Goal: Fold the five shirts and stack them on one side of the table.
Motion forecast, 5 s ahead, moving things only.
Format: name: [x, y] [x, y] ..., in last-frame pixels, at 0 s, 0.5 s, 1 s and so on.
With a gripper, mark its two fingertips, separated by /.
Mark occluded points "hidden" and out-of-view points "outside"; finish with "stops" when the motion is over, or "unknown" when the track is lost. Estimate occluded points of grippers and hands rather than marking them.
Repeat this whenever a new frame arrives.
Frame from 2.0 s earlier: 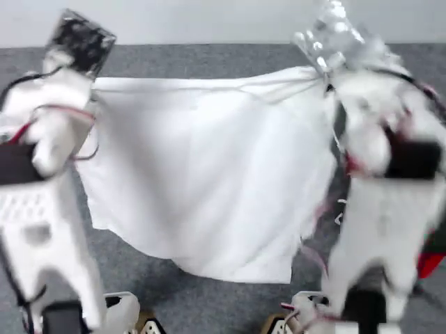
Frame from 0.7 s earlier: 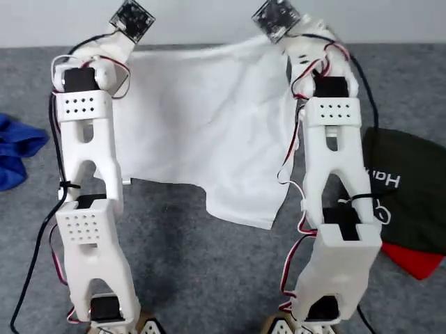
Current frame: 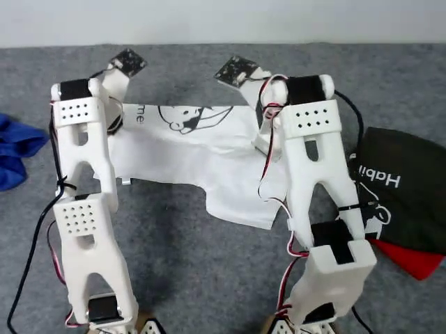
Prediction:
left gripper: [112, 136]/[108, 134] [114, 150]/[110, 148] [114, 153]/[109, 151] [108, 148]/[99, 147] [96, 138]/[84, 135] [97, 133]/[84, 129] [100, 130]/[85, 127] [154, 149]/[139, 143] [222, 189]/[208, 179] [245, 224]/[230, 208] [249, 226]/[237, 213]
right gripper: [272, 159]/[277, 156] [264, 194]/[268, 191] [263, 207]/[267, 204] [262, 204]/[270, 200] [271, 182]/[284, 174] [274, 163]/[288, 154] [273, 149]/[288, 142] [313, 162]/[330, 158] [366, 185]/[385, 184] [368, 198]/[387, 197] [367, 201]/[387, 201]

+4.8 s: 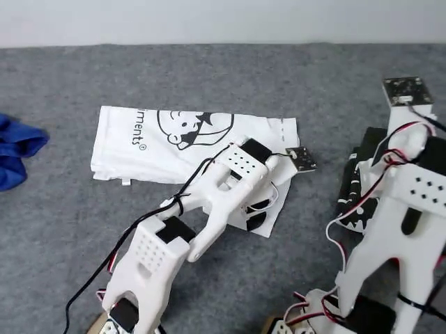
white printed shirt: [206, 159] [205, 158] [202, 154] [196, 147] [195, 144] stops
left gripper: [249, 231]/[233, 214] [248, 221]/[241, 213] [252, 207]/[247, 203] [253, 184]/[249, 180] [254, 168]/[246, 158] [240, 158]/[230, 148] [224, 148]/[213, 138] [209, 137]/[196, 129] [211, 140]/[198, 131] [203, 155]/[189, 147] [137, 128]/[119, 127]
right gripper: [367, 201]/[386, 200] [368, 202]/[387, 201] [369, 202]/[389, 202] [369, 202]/[389, 202] [365, 210]/[384, 209] stops

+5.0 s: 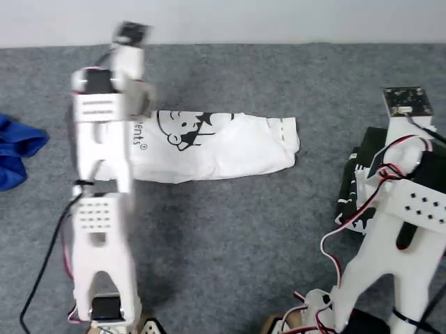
white printed shirt: [192, 145] [192, 145] [191, 144] [191, 144] [196, 144] [223, 144] [230, 144] stops
left gripper: [132, 126]/[114, 125] [127, 150]/[96, 150] [123, 144]/[101, 144] [119, 138]/[107, 138] [133, 134]/[127, 133] [214, 138]/[208, 135] [232, 137]/[224, 133] [235, 135]/[222, 129] [231, 138]/[216, 132] [200, 162]/[186, 157] [168, 168]/[152, 165]
right gripper: [364, 212]/[384, 211] [364, 212]/[384, 211] [364, 213]/[384, 212] [364, 214]/[383, 214] [363, 216]/[383, 216] [361, 219]/[381, 219] [361, 219]/[380, 219] [361, 219]/[380, 219] [361, 219]/[380, 219] [361, 219]/[380, 219] [336, 205]/[356, 201]

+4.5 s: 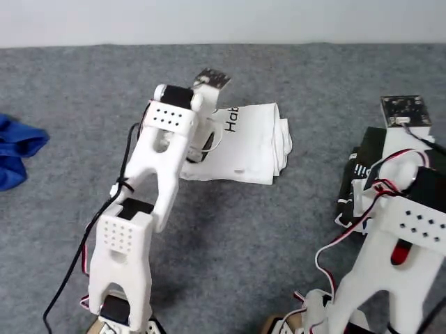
left gripper: [200, 162]/[186, 157] [168, 168]/[152, 165] [136, 174]/[117, 172] [104, 180]/[83, 180] [99, 195]/[79, 196] [94, 210]/[75, 212] [92, 216]/[73, 219] stops
right gripper: [361, 219]/[380, 219] [336, 205]/[356, 201] [310, 191]/[331, 183] [285, 177]/[307, 166] [284, 169]/[300, 160] [283, 160]/[294, 155] [269, 150]/[283, 143] [256, 140]/[274, 131] [264, 143]/[283, 135] [248, 146]/[275, 140] [256, 152]/[285, 150]

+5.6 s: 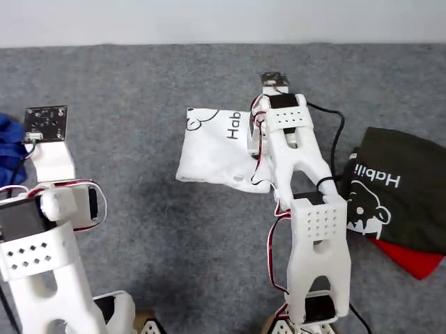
white printed shirt: [231, 149] [235, 174] [262, 160] [256, 148] [256, 148] [257, 148] [257, 149] [265, 146] [320, 131] [369, 149] [404, 178]
right gripper: [258, 159]/[271, 158] [261, 185]/[267, 182] [295, 152]/[302, 147] [279, 139]/[297, 133] [263, 133]/[294, 136] [254, 146]/[281, 155] [257, 150]/[266, 153] [265, 144]/[271, 145] [316, 125]/[323, 126] [375, 144]/[381, 146] [421, 180]/[427, 182]

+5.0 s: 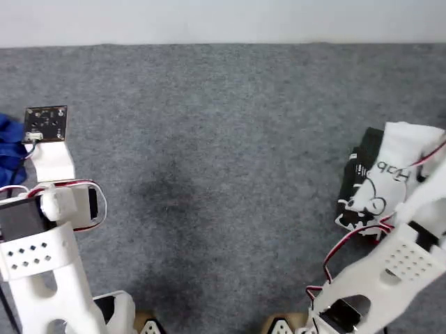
white printed shirt: [404, 178] [407, 183] [411, 187] [410, 192] [411, 190] stops
left gripper: [94, 219]/[75, 221] [94, 219]/[75, 221] [94, 219]/[75, 221] [94, 219]/[75, 221] [94, 219]/[75, 221] [94, 219]/[75, 221] [94, 219]/[75, 221] [94, 219]/[75, 221] [93, 221]/[74, 223] [68, 208]/[49, 212] [28, 185]/[9, 190]
right gripper: [421, 180]/[427, 182] [408, 188]/[415, 190] [395, 196]/[403, 197] [380, 193]/[395, 193] [385, 175]/[405, 177] [407, 170]/[427, 173] [424, 180]/[442, 185] [410, 177]/[429, 181] [367, 194]/[387, 195] [343, 223]/[363, 223] [338, 245]/[357, 244]

